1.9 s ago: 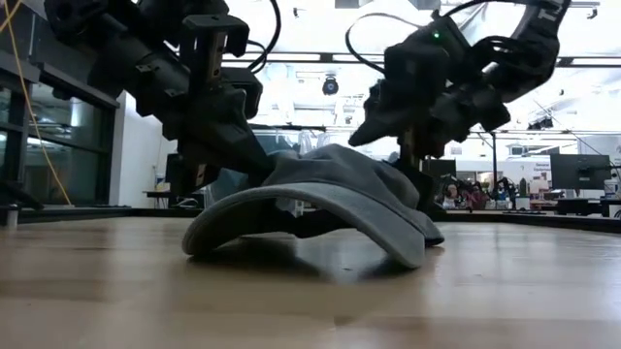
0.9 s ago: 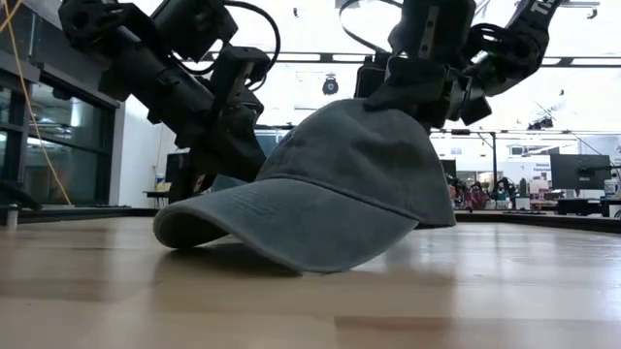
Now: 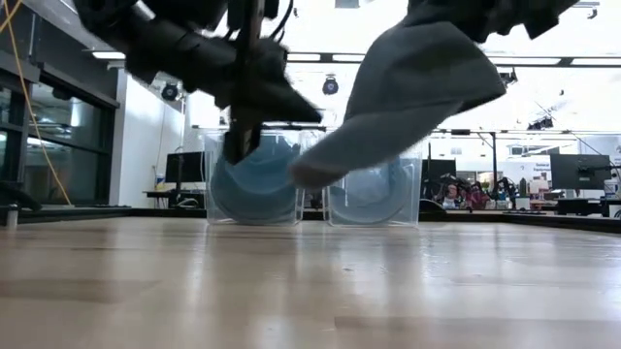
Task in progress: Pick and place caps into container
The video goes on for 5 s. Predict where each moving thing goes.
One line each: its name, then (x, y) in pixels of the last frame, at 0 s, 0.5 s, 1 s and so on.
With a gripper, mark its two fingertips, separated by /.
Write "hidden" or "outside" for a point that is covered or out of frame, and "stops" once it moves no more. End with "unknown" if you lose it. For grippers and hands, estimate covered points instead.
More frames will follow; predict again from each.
gray baseball cap: (400, 103) (425, 60) (418, 34) (417, 17) (415, 0) (390, 0) stops
robot's left gripper: (318, 121)/(318, 121) (360, 41)/(360, 41) outside outside/(355, 0) outside/(355, 6) outside/(349, 10) outside/(343, 12) outside outside outside outside
robot's right gripper: (398, 29)/(398, 29) outside outside outside outside outside outside outside outside outside outside

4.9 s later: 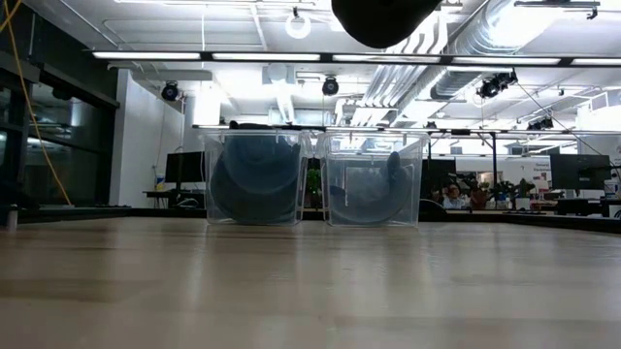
gray baseball cap: (388, 0) (384, 0) (379, 0) (372, 0) (357, 29) (359, 85) (361, 117) (357, 128) (356, 131) (362, 157) (368, 182)
robot's left gripper: outside outside outside (327, 7)/(327, 7) (330, 32)/(331, 32) (341, 81)/(342, 81) (336, 109)/(337, 108) (333, 112)/(333, 111) (329, 116)/(331, 114) (329, 116)/(337, 109) (335, 104)/(346, 92)

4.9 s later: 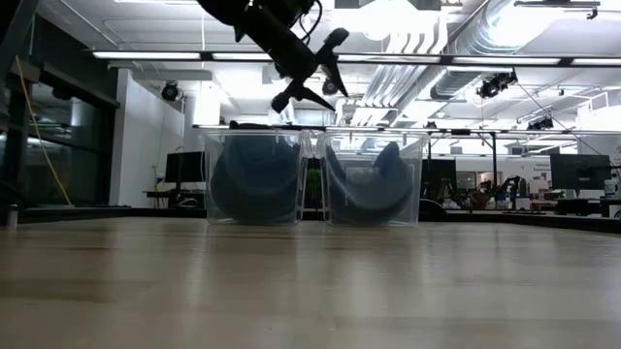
robot's left gripper: (335, 108)/(347, 95) (341, 84)/(342, 83) (303, 19)/(303, 19) (229, 26)/(229, 26) (180, 60)/(180, 60) (170, 77)/(170, 77) (170, 80)/(170, 80) (171, 78)/(171, 78) (171, 83)/(171, 83) (170, 100)/(170, 100) (170, 101)/(170, 101)
robot's right gripper: outside outside outside outside outside outside outside/(487, 15) (484, 27)/(476, 43) (489, 99)/(484, 105) stops

